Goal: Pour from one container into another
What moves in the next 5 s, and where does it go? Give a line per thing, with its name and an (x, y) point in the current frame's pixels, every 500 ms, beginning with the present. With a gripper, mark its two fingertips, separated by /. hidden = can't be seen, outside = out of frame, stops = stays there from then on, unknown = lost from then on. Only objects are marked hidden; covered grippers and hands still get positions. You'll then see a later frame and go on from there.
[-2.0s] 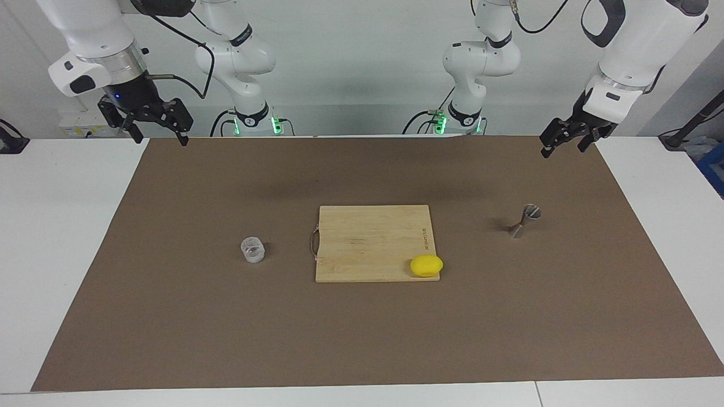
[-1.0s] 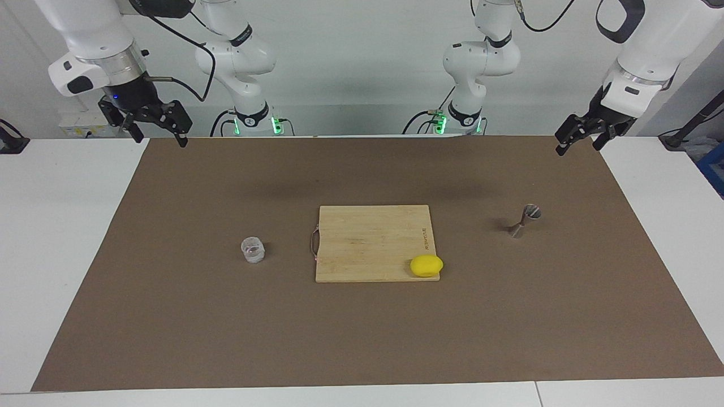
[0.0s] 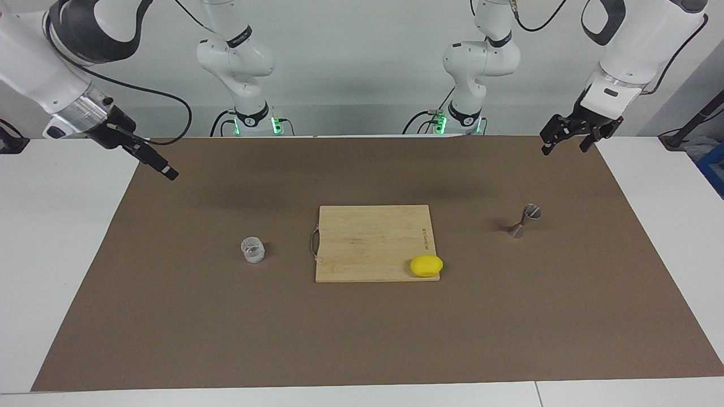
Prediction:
small clear cup: (253, 250) (253, 250) (253, 250) (253, 250) (253, 250) (253, 250) (253, 250) (253, 250) (253, 249) (253, 242) (262, 230)
robot's left gripper: (547, 152)/(582, 149) (547, 156)/(583, 159) (573, 167)/(607, 179) (564, 180)/(591, 201) (558, 195)/(582, 219) (559, 196)/(580, 223) (543, 195)/(560, 223) (526, 197)/(539, 225) stops
robot's right gripper: (173, 178)/(184, 191) (200, 200)/(200, 221) (217, 217)/(207, 246) (232, 228)/(223, 259) (246, 233)/(238, 263) (257, 233)/(250, 263) (258, 235)/(252, 264) (260, 241)/(256, 260) (260, 243)/(256, 259) (257, 238)/(251, 255) (267, 225)/(261, 243)

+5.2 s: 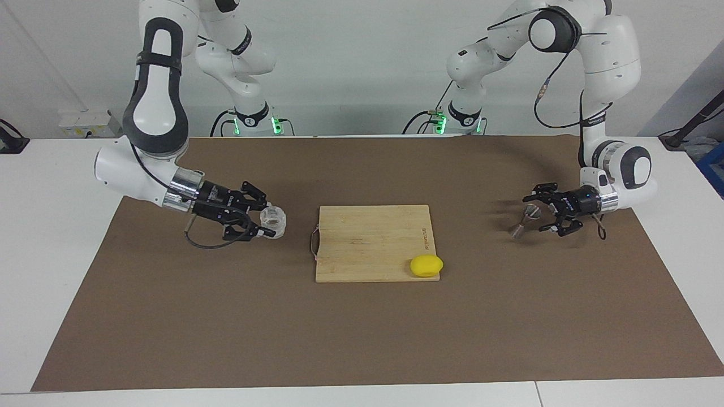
small clear cup: (273, 222) (291, 212) (299, 210) (285, 218) (283, 220) (279, 217) (281, 215) (290, 215) (301, 212) (316, 206) (327, 202)
metal jigger: (525, 222) (525, 222) (523, 223) (497, 225) (454, 222) (414, 218) (392, 220) (370, 227) stops
robot's left gripper: (525, 201)/(540, 228) (525, 207)/(536, 226) (525, 210)/(533, 224) (499, 210)/(506, 225) (457, 206)/(462, 221) (413, 203)/(418, 218) (379, 209)/(384, 225) (363, 213)/(370, 228) (364, 218)/(370, 231) (363, 215)/(372, 234) (367, 214)/(380, 238)
robot's right gripper: (279, 217)/(274, 234) (297, 205)/(295, 223) (306, 202)/(304, 220) (290, 213)/(286, 231) (289, 214)/(284, 232) (285, 211)/(280, 229) (289, 207)/(285, 225) (294, 210)/(291, 228) (306, 206)/(304, 223) (320, 200)/(320, 217) (329, 197)/(329, 213)

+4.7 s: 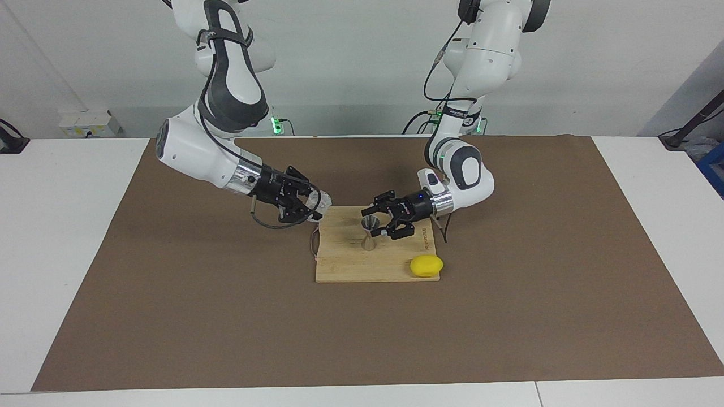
small clear cup: (320, 205) (331, 200) (336, 200) (341, 202) (346, 205) (352, 207) (354, 210) (355, 209) stops
robot's left gripper: (364, 212)/(376, 237) (374, 215)/(387, 240) (406, 215)/(421, 239) (452, 203)/(466, 226) (499, 183)/(510, 207) (547, 179)/(555, 204) (550, 161)/(561, 191) (542, 131)/(558, 161) (547, 128)/(577, 153) (548, 133)/(584, 149) (553, 137)/(589, 144)
robot's right gripper: (324, 199)/(325, 215) (332, 196)/(333, 212) (336, 198)/(336, 214) (341, 207)/(341, 223) (347, 205)/(349, 221) stops

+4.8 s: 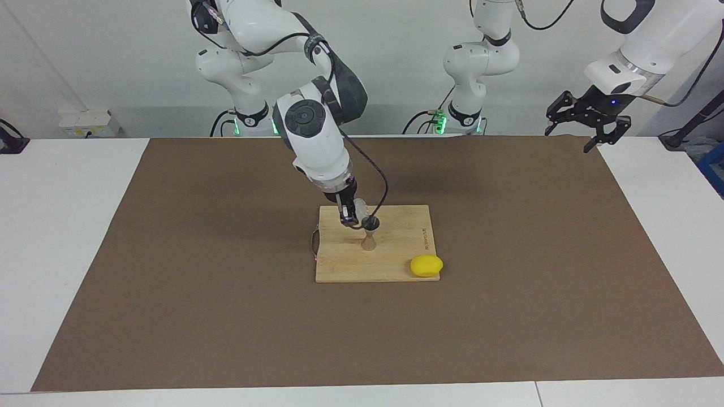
small clear cup: (360, 210) (362, 209) (363, 208) (361, 209) (361, 209) (362, 209) (363, 209) (364, 208) (361, 210) (353, 216) (336, 219)
robot's left gripper: (555, 136)/(591, 146) (557, 138)/(591, 142) (552, 145)/(590, 146) (557, 158)/(595, 158) (556, 171)/(595, 170) (554, 177)/(592, 175) (551, 174)/(587, 170) (553, 173)/(589, 168) (551, 164)/(587, 160) stops
robot's right gripper: (352, 207)/(354, 223) (354, 205)/(357, 221) (355, 204)/(358, 220) (354, 204)/(356, 220) (354, 204)/(357, 220) (355, 205)/(358, 220) (357, 203)/(360, 219) (358, 203)/(360, 220) (360, 205)/(361, 221) (351, 214)/(351, 232) (325, 220)/(323, 238)

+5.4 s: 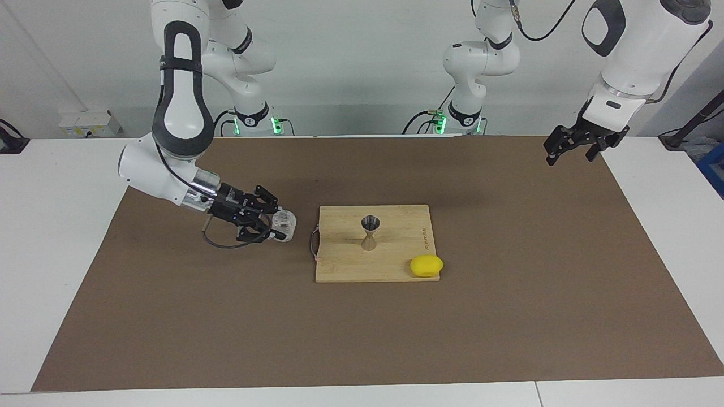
small clear cup: (284, 225) (269, 224) (254, 234) (247, 236) stops
robot's right gripper: (291, 220)/(286, 237) (276, 219)/(272, 234) (261, 229)/(258, 244) (254, 231)/(249, 245) (254, 231)/(249, 245) (252, 233)/(248, 247) (250, 233)/(246, 248) (250, 230)/(244, 250) (247, 221)/(242, 247) (227, 199)/(229, 223) (197, 187)/(211, 207)

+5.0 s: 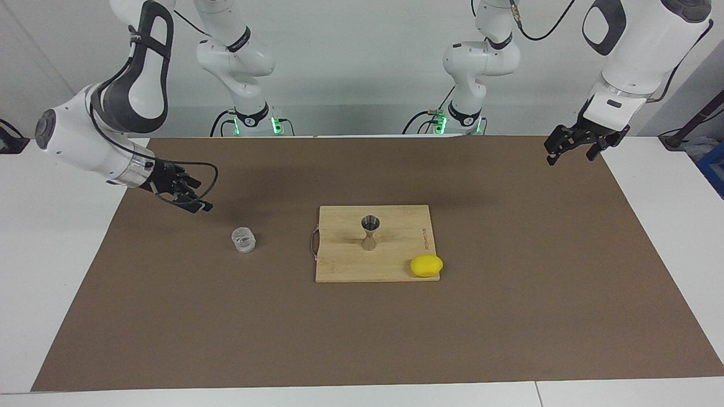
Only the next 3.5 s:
robot's right gripper: (197, 188)/(211, 207) (185, 189)/(211, 203) (161, 172)/(198, 177) (147, 142)/(188, 147) stops

